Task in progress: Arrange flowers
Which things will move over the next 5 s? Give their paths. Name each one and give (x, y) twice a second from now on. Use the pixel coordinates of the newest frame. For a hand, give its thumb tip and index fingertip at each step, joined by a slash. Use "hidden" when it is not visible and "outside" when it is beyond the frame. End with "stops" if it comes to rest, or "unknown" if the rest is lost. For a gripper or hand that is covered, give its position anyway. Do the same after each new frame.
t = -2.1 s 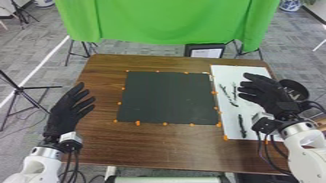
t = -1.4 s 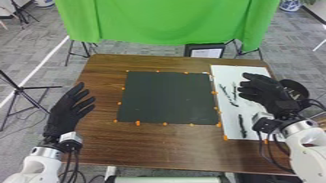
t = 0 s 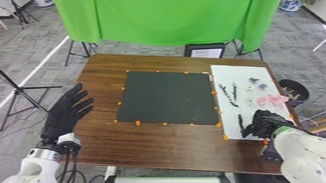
right hand: (243, 135)/(254, 127) (243, 135)/(253, 129) (243, 135)/(252, 131) (243, 134)/(250, 132) (243, 133)/(249, 134) (237, 130)/(244, 134) (236, 127)/(240, 130) (235, 122)/(253, 130) (240, 124)/(253, 133) (246, 127)/(251, 135) (249, 124)/(255, 129)

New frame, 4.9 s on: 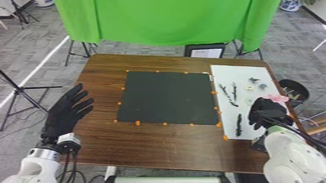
right hand: (250, 123)/(255, 128) (244, 127)/(254, 131) (238, 129)/(250, 133) (236, 132)/(246, 134) (236, 132)/(241, 136) (237, 124)/(241, 128) (239, 111)/(251, 118) (236, 119)/(251, 122) (233, 131)/(244, 131) (228, 131)/(239, 133) (231, 131)/(236, 134)

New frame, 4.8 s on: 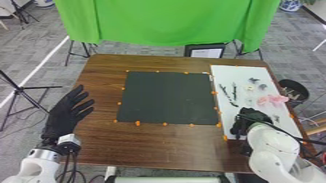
short dark green sprig: (237, 127) (236, 127) (235, 117) (221, 106) (184, 96) (156, 97) (144, 106) (140, 110) stops
left hand: (69, 99)/(83, 86) (69, 99)/(83, 86) (69, 99)/(83, 86) (67, 98)/(80, 85) (62, 96)/(76, 83) (62, 95)/(76, 82) (69, 93)/(84, 79) (76, 90)/(90, 76) (77, 90)/(92, 75) (76, 90)/(91, 76) (72, 93)/(86, 79)
right hand: (231, 132)/(237, 134) (231, 131)/(235, 133) (231, 120)/(234, 123) (216, 108)/(220, 111) (181, 97)/(184, 99) (154, 97)/(156, 100) (141, 107)/(144, 109) (136, 110)/(140, 112) (135, 109)/(140, 112) (132, 113)/(141, 112) (132, 111)/(145, 109)

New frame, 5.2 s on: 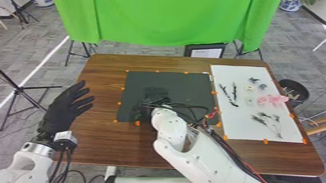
branched leafy green sprig: (268, 124) hidden hidden (268, 124) (268, 124) (268, 124) (269, 123) (268, 116) (254, 101) (216, 93) (186, 102)
left hand: (70, 95)/(84, 81) (68, 99)/(82, 86) (66, 100)/(80, 88) (66, 100)/(79, 88) (66, 100)/(79, 87) (66, 100)/(79, 87) (66, 101)/(79, 88) (66, 101)/(79, 88) (65, 101)/(79, 89) (66, 102)/(79, 89) (68, 101)/(82, 89)
right hand: (133, 109)/(147, 108) (169, 91)/(187, 96) (223, 93)/(243, 100) (259, 105)/(278, 112) (265, 118)/(286, 124) (267, 125)/(286, 131) (269, 130)/(277, 131) (270, 122)/(275, 123) (255, 104)/(262, 106) (216, 95)/(222, 98) (188, 104)/(192, 106)

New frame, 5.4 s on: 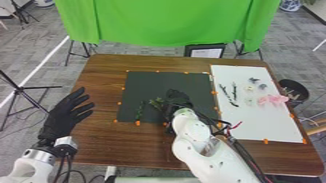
forked dark green sprig: (230, 95) (230, 95) (230, 95) (230, 95) hidden (230, 95) (232, 94) (232, 94) (230, 93) (219, 87) (196, 103)
right hand: (165, 111)/(169, 113) (164, 113)/(168, 114) (162, 111)/(170, 113) (155, 104)/(172, 108) (204, 84)/(220, 89) (221, 97)/(234, 101) (226, 97)/(233, 100) (227, 97)/(230, 100) (222, 94)/(227, 99) (213, 87)/(219, 92) (194, 104)/(198, 107)

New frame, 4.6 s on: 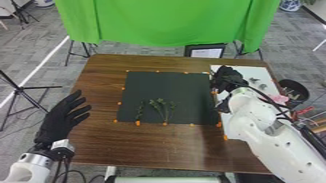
forked dark green sprig: (216, 85) (192, 107) (190, 110) (188, 111) stops
small pale white flower: hidden (249, 102) (249, 102) (249, 102) (249, 102) (249, 102) (249, 102) (245, 101) (225, 95) (205, 90) (179, 86)
right hand: (211, 85)/(216, 90) (190, 108)/(194, 112) (188, 115)/(193, 117) (188, 116)/(192, 118) (188, 108)/(199, 113) (203, 97)/(219, 103) (239, 95)/(251, 99) (239, 101)/(247, 105) (221, 95)/(227, 99) (203, 89)/(207, 93) (178, 84)/(182, 88)

